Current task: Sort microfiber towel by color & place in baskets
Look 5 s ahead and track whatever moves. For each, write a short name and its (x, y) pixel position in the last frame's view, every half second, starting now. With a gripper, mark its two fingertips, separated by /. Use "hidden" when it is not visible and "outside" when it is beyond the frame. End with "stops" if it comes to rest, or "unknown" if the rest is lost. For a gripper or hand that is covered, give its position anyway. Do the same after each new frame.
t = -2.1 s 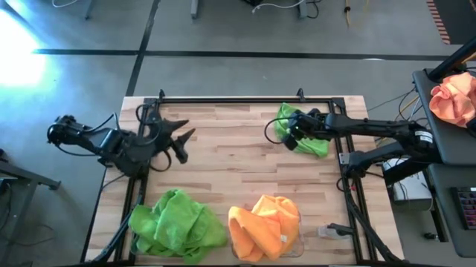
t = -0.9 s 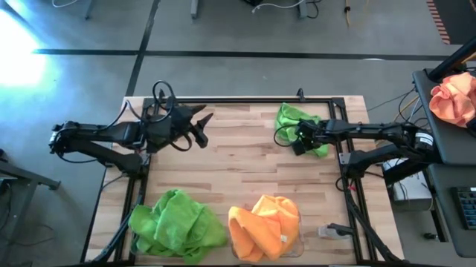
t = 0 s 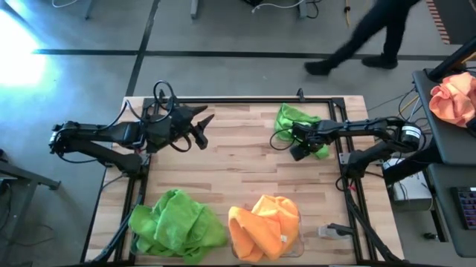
green microfiber towel: (300, 131) (300, 131) (290, 127) (267, 132) (243, 138) (236, 138) (231, 140) (230, 140) (230, 139) (227, 149) (224, 160)
robot's left gripper: (208, 107)/(214, 114) (208, 107)/(214, 114) (210, 109)/(215, 117) (211, 113)/(216, 121) (223, 117)/(228, 125) (229, 124)/(233, 132) (230, 123)/(233, 131) (231, 126)/(232, 128) (231, 127)/(231, 127) (231, 129)/(231, 129) (221, 138)/(221, 138)
robot's right gripper: (305, 152)/(309, 149) (305, 151)/(306, 150) (295, 138)/(295, 138) (276, 115)/(276, 115) (254, 126)/(254, 126) (243, 125)/(243, 125) (236, 131)/(236, 131) (235, 132)/(235, 132) (236, 130)/(236, 129) (236, 128)/(239, 122) (253, 115)/(257, 109)

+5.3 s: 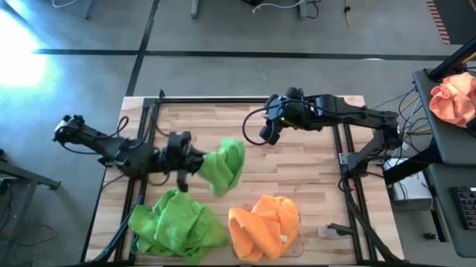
green microfiber towel: (222, 166) (198, 190) (173, 213) (161, 225) stops
robot's left gripper: (218, 156)/(218, 156) (178, 181)/(178, 182) (156, 208)/(156, 208) (151, 229)/(150, 229) (154, 228)/(154, 228) (156, 226)/(153, 235) (152, 212)/(152, 221) (137, 225)/(136, 234) (143, 216)/(142, 226) (157, 186)/(157, 196) (163, 161)/(166, 171)
robot's right gripper: (265, 117)/(270, 111) (271, 118)/(275, 112) (270, 117)/(275, 113) (269, 119)/(274, 116) (268, 125)/(273, 122) (268, 125)/(273, 122) (268, 125)/(273, 122) (269, 126)/(273, 123) (269, 130)/(274, 126) (264, 132)/(267, 128) (270, 128)/(273, 122)

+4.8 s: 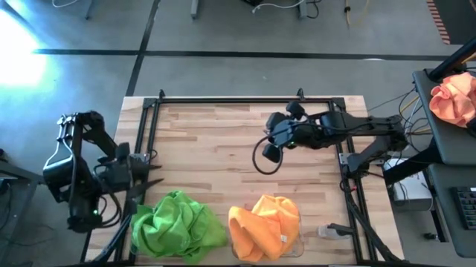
robot's left gripper: (162, 169)/(163, 179) (161, 150)/(164, 161) (158, 142)/(163, 151) (159, 137)/(163, 146) (160, 141)/(163, 149) (159, 143)/(163, 152) stops
robot's right gripper: (265, 130)/(268, 125) (277, 125)/(279, 119) (282, 127)/(284, 121) (286, 129)/(288, 123) (286, 139)/(287, 134) (291, 143)/(292, 138) (293, 146)/(293, 141) (294, 147)/(294, 143) (293, 150)/(293, 146) (293, 150)/(293, 147) (293, 157)/(295, 154)

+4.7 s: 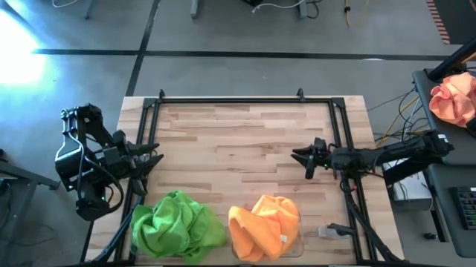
robot's left gripper: (160, 145)/(164, 154) (160, 146)/(164, 154) (160, 146)/(164, 155) (162, 150)/(166, 159) (165, 156)/(169, 165) (165, 156)/(169, 166) (165, 156)/(169, 166) (173, 172)/(175, 182) (178, 178)/(179, 187) (177, 179)/(176, 188) (175, 188)/(172, 196)
robot's right gripper: (292, 154)/(293, 150) (293, 157)/(295, 154) (293, 157)/(295, 154) (295, 154)/(296, 151) (300, 149)/(300, 146) (305, 145)/(305, 143) stops

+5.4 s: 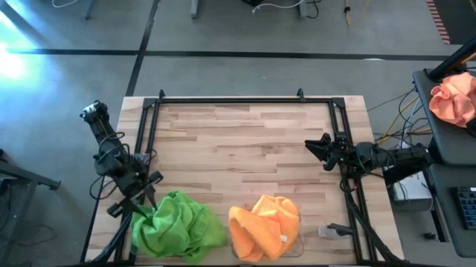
robot's left gripper: (156, 212)/(148, 219) (165, 213)/(157, 219) (175, 207)/(167, 213) (191, 186)/(186, 194) (201, 168)/(199, 175) (202, 147)/(202, 154) (196, 133)/(198, 138) (192, 133)/(194, 139) (193, 144)/(192, 151) (189, 148)/(188, 156) (184, 148)/(183, 156)

